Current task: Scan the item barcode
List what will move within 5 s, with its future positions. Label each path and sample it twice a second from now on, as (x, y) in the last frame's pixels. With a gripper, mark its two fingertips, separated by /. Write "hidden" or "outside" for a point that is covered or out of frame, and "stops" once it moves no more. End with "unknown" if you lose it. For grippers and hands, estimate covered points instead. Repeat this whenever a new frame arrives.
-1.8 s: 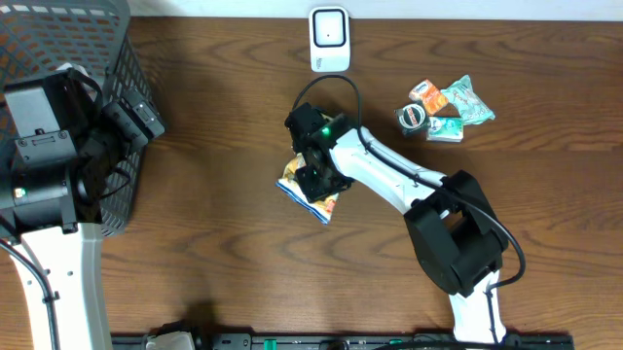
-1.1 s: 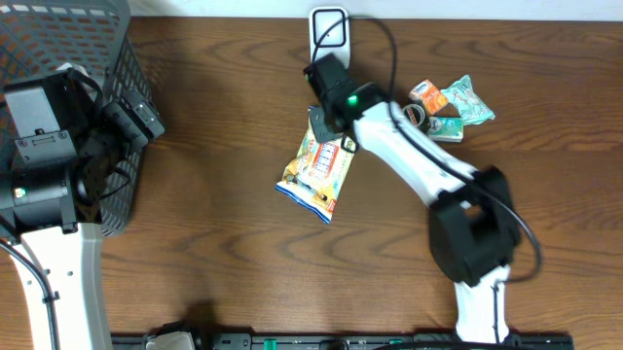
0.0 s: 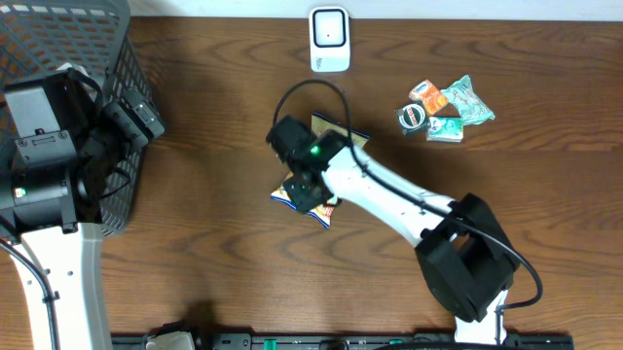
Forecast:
yellow and white snack bag: (320, 170) (323, 162) (323, 162) (326, 164) (329, 166) (329, 166) (329, 166) (329, 166) (327, 167) (312, 174) (328, 152)
robot's right gripper: (309, 197)/(311, 196) (367, 186)/(367, 186) (335, 142)/(335, 142) (336, 193)/(336, 193) (352, 170)/(370, 165) (308, 194)/(354, 182) (311, 177)/(357, 163) (338, 131)/(380, 125) (334, 149)/(362, 151) (316, 173)/(316, 173) (345, 138)/(345, 138)

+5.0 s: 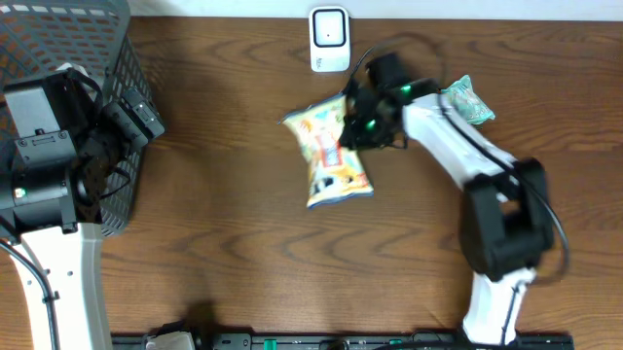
yellow and white snack bag: (328, 152) (395, 120) (370, 138) (323, 172) (323, 172) (326, 172) (331, 171) (335, 169) (338, 163) (341, 157) (333, 148)
robot's right gripper: (345, 138)/(345, 138) (405, 115)/(405, 115) (380, 135)/(383, 134) (304, 162)/(331, 144) (340, 143)/(340, 143) (349, 184)/(349, 184) (351, 147)/(352, 147) (360, 196)/(362, 196) (361, 148)/(365, 148) (373, 207)/(380, 205) (359, 150)/(371, 149)

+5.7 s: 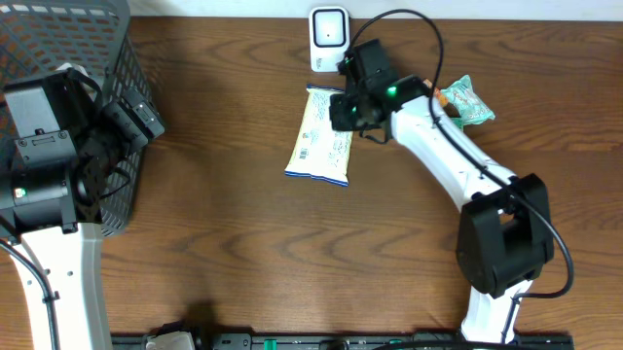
yellow and white snack bag: (323, 135) (324, 135) (326, 137) (326, 137) (326, 137) (326, 137) (326, 137) (309, 137) (318, 131) (325, 110) (354, 148)
robot's right gripper: (331, 119)/(340, 119) (342, 172)/(349, 171) (329, 133)/(374, 131) (334, 125)/(380, 124) (343, 120)/(385, 115) (341, 132)/(372, 138) (323, 125)/(348, 131) (314, 136)/(314, 136) (322, 123)/(322, 123) (336, 93)/(336, 93) (360, 102)/(360, 102)

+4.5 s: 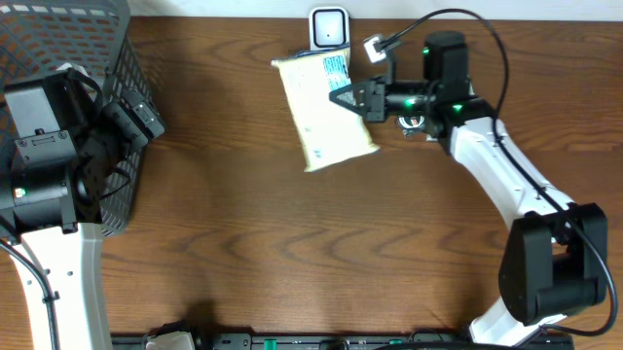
yellow and white snack bag: (323, 108) (352, 146) (350, 178) (347, 187) (363, 173) (385, 155) (373, 158) (347, 173) (348, 171) (354, 166) (358, 162)
robot's right gripper: (332, 95)/(332, 95) (361, 100)/(361, 100) (358, 142)/(391, 134) (314, 194)/(349, 162) (326, 212)/(352, 180) (364, 169)/(374, 162) (353, 165)/(353, 165) (357, 149)/(359, 148) (319, 192)/(355, 163) (331, 189)/(363, 162) (340, 183)/(371, 156)

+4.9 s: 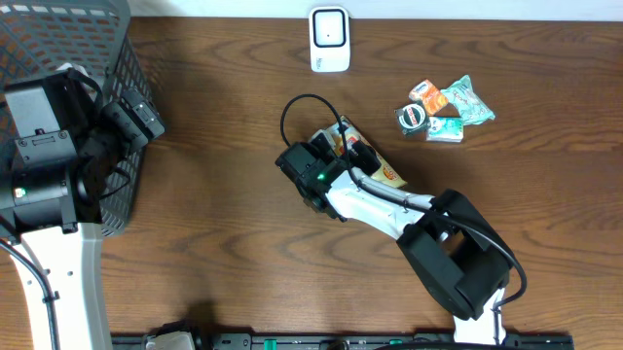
yellow and white snack bag: (358, 161) (357, 164) (371, 151) (401, 131) (374, 151) (363, 158) (362, 159) (360, 156) (338, 171) (315, 186) (343, 169)
dark packet with round white label: (412, 118) (412, 118) (412, 118) (427, 110) hidden (429, 107) (429, 107) (429, 107) (429, 107) (429, 107) hidden
small orange pack: (428, 96) (428, 96) (428, 96) (442, 89) stops
small green and white pack: (445, 129) (445, 129) (445, 129) (458, 123) (461, 121) (462, 121) (462, 121) (462, 121) (462, 121) (462, 121) hidden
teal pouch: (468, 102) (468, 102) (468, 102) (482, 98) stops
robot's right gripper: (339, 178)/(371, 153) (315, 199)/(349, 171) (345, 166)/(380, 144) (384, 144)/(384, 144) (339, 166)/(339, 166) (338, 162)/(378, 142) (347, 173)/(381, 147) (355, 160)/(361, 156) (325, 169)/(325, 169) (308, 187)/(309, 187) (355, 150)/(377, 157)

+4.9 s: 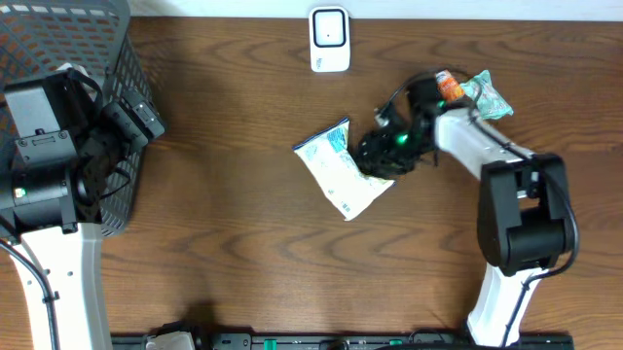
yellow and white snack bag: (343, 169) (343, 169) (343, 169) (339, 164) (345, 121) (349, 78) (350, 82) (351, 82) (351, 82) (347, 83) (346, 84)
robot's right gripper: (350, 160)/(368, 167) (343, 154)/(373, 155) (335, 167)/(363, 165) (334, 170)/(334, 170) (341, 126)/(341, 126) (347, 91)/(347, 91) (346, 93)/(346, 93) (346, 93)/(346, 93) (347, 92)/(347, 92) (341, 94)/(341, 94) (342, 94)/(342, 94)

